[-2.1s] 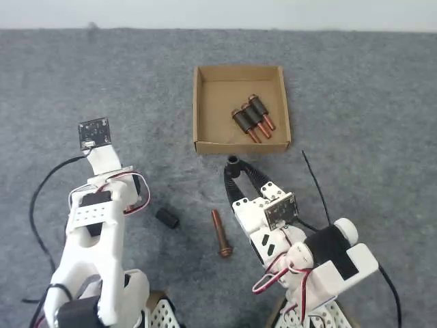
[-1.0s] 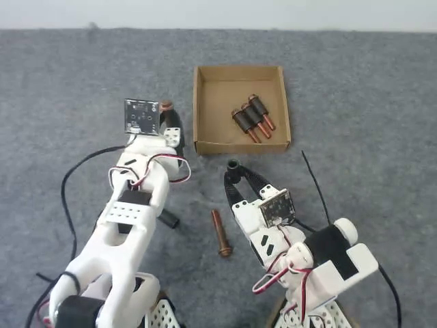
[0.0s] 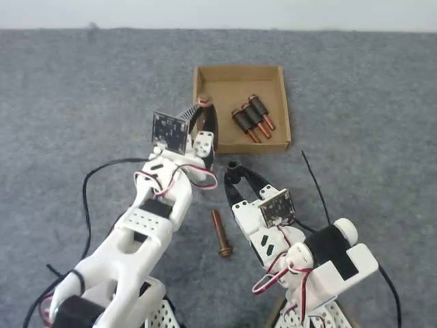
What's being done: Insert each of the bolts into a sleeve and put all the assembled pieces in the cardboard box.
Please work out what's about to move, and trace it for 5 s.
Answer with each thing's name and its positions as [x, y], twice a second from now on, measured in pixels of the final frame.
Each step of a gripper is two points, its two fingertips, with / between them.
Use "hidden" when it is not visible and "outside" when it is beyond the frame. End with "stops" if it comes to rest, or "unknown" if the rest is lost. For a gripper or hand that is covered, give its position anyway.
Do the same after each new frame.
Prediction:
copper bolt: [205, 112] [225, 135] [229, 144] [230, 146] [230, 147] [229, 143] [229, 147] [228, 156] [229, 166] [231, 171] [238, 175]
left gripper: [199, 106]/[210, 107] [220, 129]/[230, 132] [225, 138]/[235, 141] [225, 141]/[235, 144] [225, 142]/[235, 144] [224, 138]/[234, 140] [223, 142]/[234, 144] [223, 152]/[234, 154] [223, 161]/[234, 164] [223, 165]/[236, 169] [225, 169]/[244, 179]

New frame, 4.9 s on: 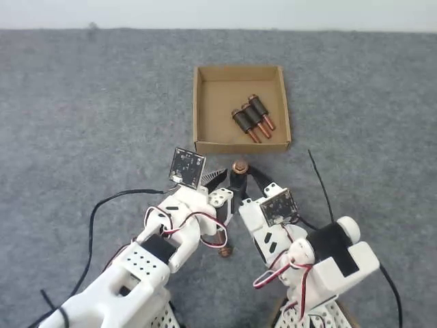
copper bolt: [238, 175] [236, 176] [240, 174] [246, 172] [262, 157] [277, 143] [293, 128] [288, 123] [283, 118] [277, 109] [272, 106]
black sleeve: [238, 177] [236, 177] [240, 174] [246, 172] [262, 156] [278, 141] [294, 126] hidden hidden hidden hidden
left gripper: [226, 169]/[244, 179] [218, 168]/[242, 178] [182, 168]/[208, 167] [127, 171]/[132, 169] [123, 180]/[129, 179] [119, 189]/[125, 188] [115, 197]/[122, 197] stops
right gripper: [233, 174]/[247, 168] [231, 174]/[246, 169] [234, 172]/[249, 166] [240, 169]/[254, 164] [255, 154]/[270, 150] [271, 139]/[285, 136] [287, 124]/[301, 122] [281, 119]/[294, 116] [275, 114]/[288, 109] [268, 105]/[281, 100] [264, 102]/[277, 97]

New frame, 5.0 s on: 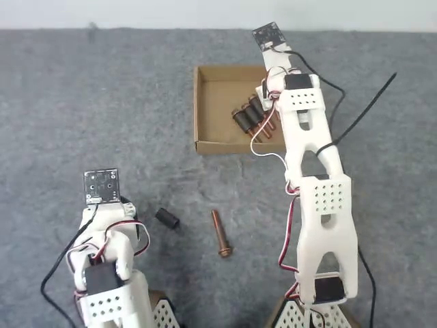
left gripper: [115, 197]/[122, 197] [115, 197]/[122, 197] [115, 197]/[122, 197] [115, 197]/[122, 197] [108, 197]/[115, 196] [92, 203]/[99, 201] [85, 212]/[92, 210] stops
right gripper: [264, 102]/[277, 97] [261, 101]/[277, 95] [269, 101]/[285, 97] [266, 120]/[282, 115] [243, 159]/[259, 152] [208, 199]/[222, 188] [174, 219]/[186, 206] [165, 225]/[178, 211] [161, 224]/[173, 211] [162, 224]/[173, 212] [171, 217]/[180, 207]

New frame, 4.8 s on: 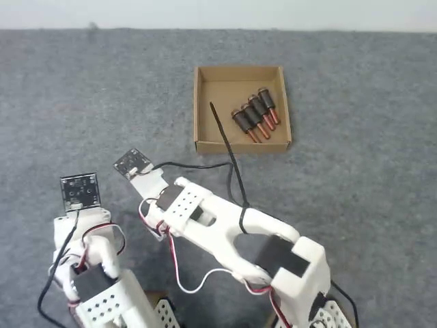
left gripper: [85, 212]/[92, 210] [85, 212]/[92, 210] [85, 212]/[92, 210] [85, 212]/[92, 210] [88, 209]/[95, 208] [95, 202]/[102, 201] [135, 201]/[144, 203] [188, 225]/[198, 232] [210, 237]/[223, 247] [214, 234]/[230, 246] [227, 218]/[243, 231]
right gripper: [163, 223]/[171, 213] [183, 208]/[192, 199] [203, 193]/[214, 185] [275, 201]/[288, 198] [311, 207]/[324, 205] [330, 210]/[343, 208] stops

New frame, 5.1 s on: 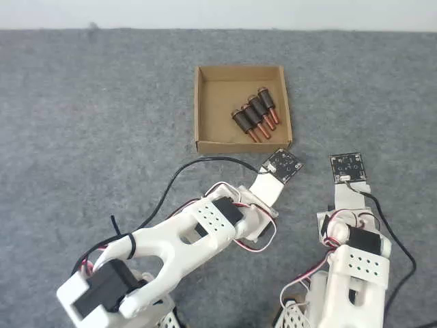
copper bolt: hidden [247, 217] [248, 217] [248, 217] hidden hidden hidden hidden hidden [206, 189] [207, 188]
left gripper: [230, 214]/[246, 227] [236, 208]/[244, 227] [239, 207]/[244, 226] [241, 207]/[242, 226] [242, 209]/[241, 225] [251, 210]/[250, 220] [249, 211]/[249, 221] [238, 206]/[243, 215] [221, 198]/[229, 203] [207, 186]/[216, 188] [203, 180]/[213, 180]
right gripper: [330, 209]/[343, 208] [330, 209]/[343, 208] [330, 209]/[343, 208] [331, 209]/[344, 208] [332, 210]/[345, 208] [335, 210]/[348, 208] [335, 210]/[348, 208] [341, 210]/[354, 210] stops

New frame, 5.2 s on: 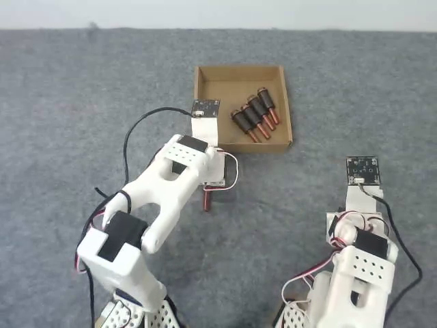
black sleeve: hidden hidden hidden hidden hidden hidden hidden [331, 123] [329, 109] [309, 109] [289, 110]
copper bolt: [208, 188] [208, 188] [208, 188] [205, 185] [188, 178] [156, 180] [130, 191] hidden hidden hidden hidden
left gripper: [203, 180]/[214, 180] [202, 179]/[216, 180] [204, 174]/[216, 176] [201, 170]/[211, 171] [183, 165]/[193, 165] [150, 169]/[159, 168] [119, 183]/[128, 181] [112, 187]/[122, 185] stops
right gripper: [341, 210]/[354, 210] [341, 210]/[354, 210] [341, 210]/[354, 210] [341, 210]/[354, 210] [347, 196]/[359, 196] [344, 174]/[357, 173] [328, 150]/[342, 149] [324, 125]/[339, 125] [322, 111]/[337, 111] [302, 110]/[317, 112] [283, 110]/[298, 112]

